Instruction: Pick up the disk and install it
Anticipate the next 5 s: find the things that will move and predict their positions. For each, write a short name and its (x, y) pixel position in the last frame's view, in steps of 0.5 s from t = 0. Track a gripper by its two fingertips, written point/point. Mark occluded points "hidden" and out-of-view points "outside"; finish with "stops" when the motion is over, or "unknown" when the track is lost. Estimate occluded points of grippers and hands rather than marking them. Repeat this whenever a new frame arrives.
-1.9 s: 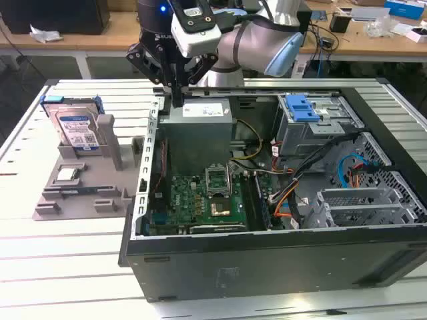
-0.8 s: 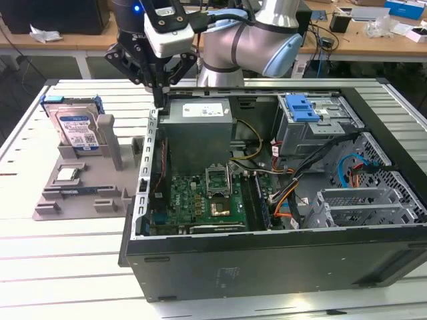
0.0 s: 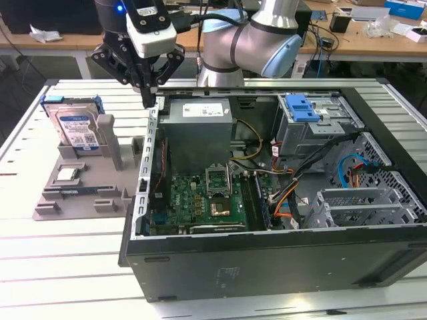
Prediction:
black two-finger gripper: (146, 107)/(152, 107) (142, 108)/(148, 107) (138, 108)/(144, 107) (136, 108)/(142, 107) (134, 108)/(140, 107) (131, 108)/(137, 107) (128, 108)/(134, 107) (124, 108)/(130, 107) (121, 108)/(127, 107) (117, 108)/(123, 107) (112, 108)/(118, 107)

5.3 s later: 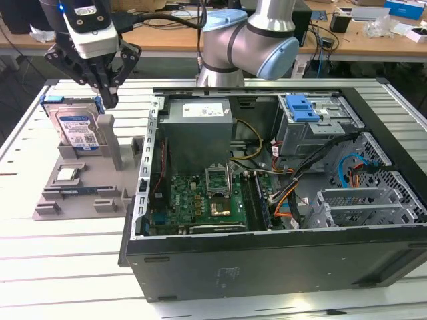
black two-finger gripper: (108, 108)/(114, 107) (103, 108)/(109, 107) (98, 109)/(104, 107) (92, 109)/(98, 107) (87, 109)/(93, 107) (82, 109)/(88, 107) (77, 109)/(83, 107) (71, 109)/(77, 107) (63, 109)/(69, 107) (56, 109)/(62, 107) (51, 109)/(57, 107)

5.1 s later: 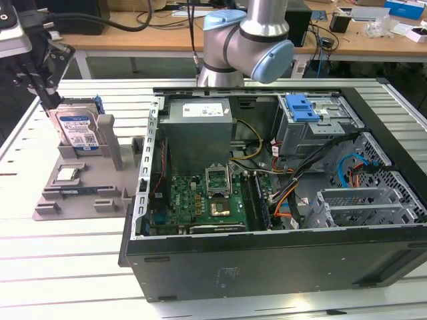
black two-finger gripper: (49, 109)/(55, 107) (45, 106)/(51, 105) (40, 104)/(46, 102) (35, 101)/(41, 100) (31, 98)/(37, 97) stops

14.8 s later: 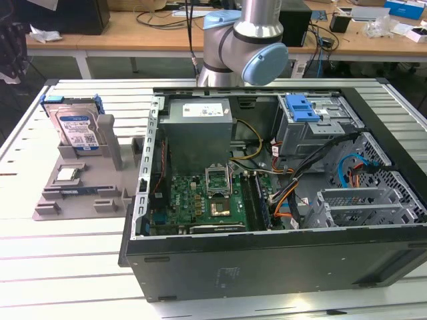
black two-finger gripper: (26, 96)/(29, 93) (26, 96)/(29, 93) (26, 96)/(29, 93) (26, 96)/(29, 93) (25, 98)/(30, 92) (23, 101)/(32, 90) (25, 100)/(33, 91) (28, 99)/(34, 93) (32, 98)/(36, 94) (40, 99)/(43, 96) (45, 101)/(47, 99)

